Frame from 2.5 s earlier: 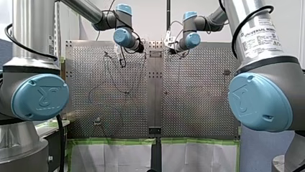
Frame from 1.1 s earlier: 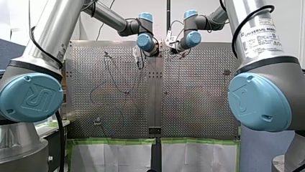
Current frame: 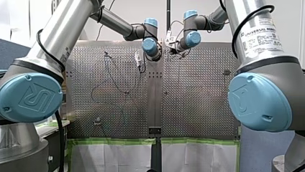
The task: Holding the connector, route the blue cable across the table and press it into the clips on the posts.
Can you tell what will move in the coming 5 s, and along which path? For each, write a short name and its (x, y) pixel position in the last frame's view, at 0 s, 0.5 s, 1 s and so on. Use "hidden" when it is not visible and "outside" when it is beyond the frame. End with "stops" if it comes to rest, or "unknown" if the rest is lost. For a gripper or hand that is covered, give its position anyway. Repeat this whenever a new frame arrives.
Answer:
blue cable with connector: (124, 83) (124, 83) (124, 84) (125, 84) (125, 85) (127, 86) (128, 86) stops
robot's left gripper: (158, 57) (155, 60) (156, 68) (158, 81) (158, 89) (160, 91) (159, 94) (159, 97) (157, 92) stops
robot's right gripper: (172, 51) (171, 53) (173, 63) (176, 72) (178, 79) (179, 91) (182, 91) (185, 93) (188, 90) stops

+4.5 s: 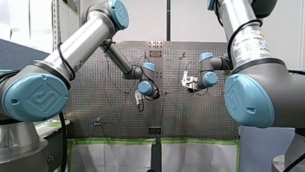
robot's left gripper: (158, 94) (158, 93) (162, 90) (167, 86) (176, 90) (178, 87) (180, 90) (180, 93) (181, 92) (179, 89) (177, 77)
robot's right gripper: (189, 89) (190, 89) (191, 89) (191, 89) (192, 85) (192, 84) (193, 84) (193, 84) (192, 84) (190, 82) (191, 64)

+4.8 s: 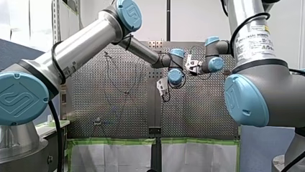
blue cable with connector: (133, 83) (135, 82) (136, 80) (137, 79) stops
robot's left gripper: (177, 82) (177, 70) (175, 64) (175, 57) (175, 58) (174, 59) (175, 61) (175, 62) (177, 60) (176, 52) (167, 41)
robot's right gripper: (191, 72) (191, 59) (191, 55) (191, 52) (194, 52) (197, 51) stops

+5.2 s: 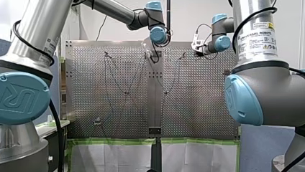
robot's left gripper: (164, 37) (162, 47) (160, 55) (157, 63) (154, 83) (149, 96) (143, 102) (139, 104) stops

